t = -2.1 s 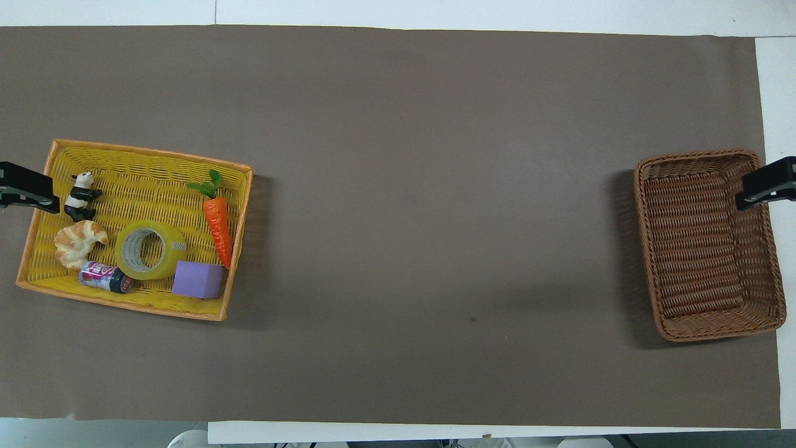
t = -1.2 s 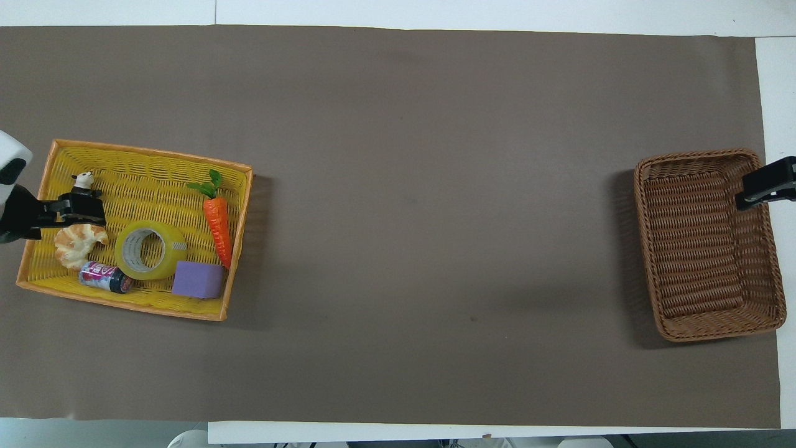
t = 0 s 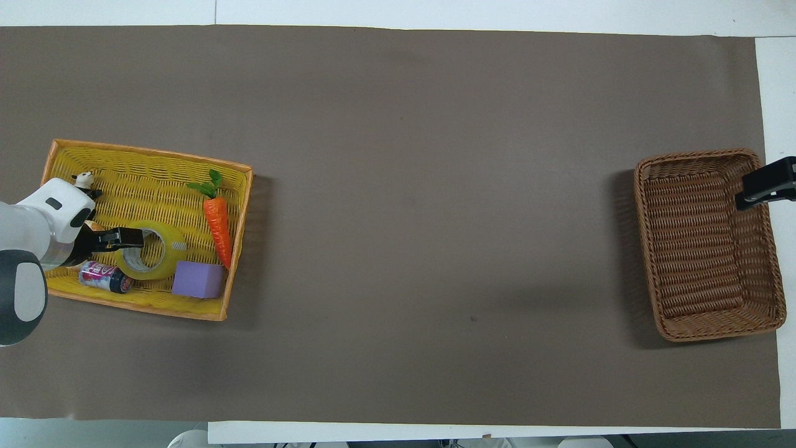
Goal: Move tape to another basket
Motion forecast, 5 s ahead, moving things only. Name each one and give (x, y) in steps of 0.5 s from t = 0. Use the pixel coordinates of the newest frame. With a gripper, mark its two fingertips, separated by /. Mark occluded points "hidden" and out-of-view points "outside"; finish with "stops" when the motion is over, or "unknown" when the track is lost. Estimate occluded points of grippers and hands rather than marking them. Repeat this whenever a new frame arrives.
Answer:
yellow tape roll: (151, 249) (151, 249) (150, 249) (152, 241) (225, 213) (369, 238) (399, 234) (394, 237) stops
robot's left gripper: (137, 241)/(89, 250) (141, 245)/(96, 252) (147, 246)/(118, 250) (131, 243)/(120, 244) (183, 213)/(173, 216) (360, 252)/(348, 254) (384, 241)/(373, 244) (379, 244)/(368, 247) stops
robot's right gripper: outside/(740, 201) outside/(740, 201) outside/(740, 201) outside/(740, 201) outside/(740, 201) outside/(740, 201) outside/(740, 201) (763, 199)/(695, 201) (591, 182)/(549, 176) (443, 204)/(414, 182) (425, 225)/(398, 202)

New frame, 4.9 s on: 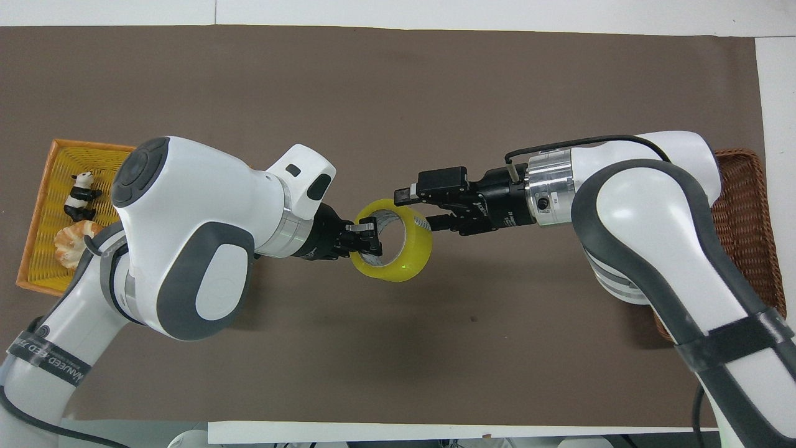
yellow tape roll: (392, 240) (392, 240) (390, 242) (390, 244) (393, 247) (417, 246) (542, 233) (687, 264) (708, 268) (701, 265) (695, 270)
robot's left gripper: (376, 247)/(365, 250) (376, 247)/(365, 250) (375, 249)/(364, 252) (375, 251)/(364, 254) (377, 253)/(366, 256) (369, 231)/(332, 241) (213, 179)/(165, 202) (71, 193)/(17, 212) (51, 196)/outside (43, 194)/outside (46, 183)/outside
robot's right gripper: (426, 222)/(398, 198) (424, 233)/(397, 212) (422, 238)/(399, 226) (416, 243)/(400, 237) (418, 246)/(401, 241) (432, 245)/(415, 242) (554, 226)/(545, 224) (737, 263)/(735, 268) (723, 260)/(723, 266) (721, 257)/(720, 263) (714, 263)/(713, 269)

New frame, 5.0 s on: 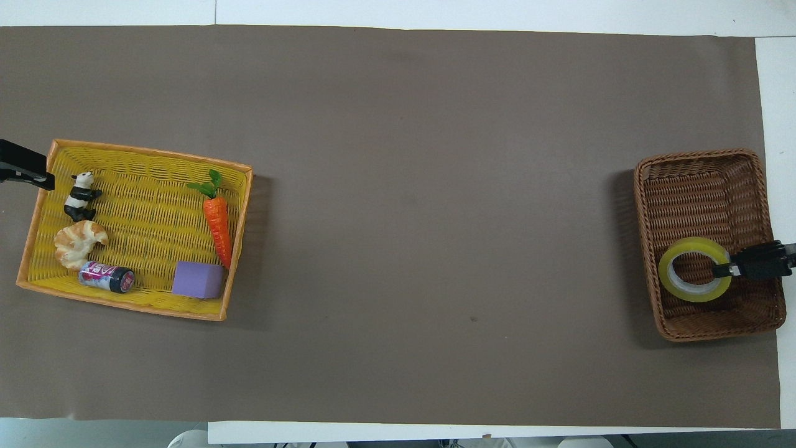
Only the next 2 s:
robot's right gripper: (714, 263)/(713, 270) (726, 253)/(722, 267) (779, 211)/(752, 234) outside/(740, 219) outside/(768, 203)

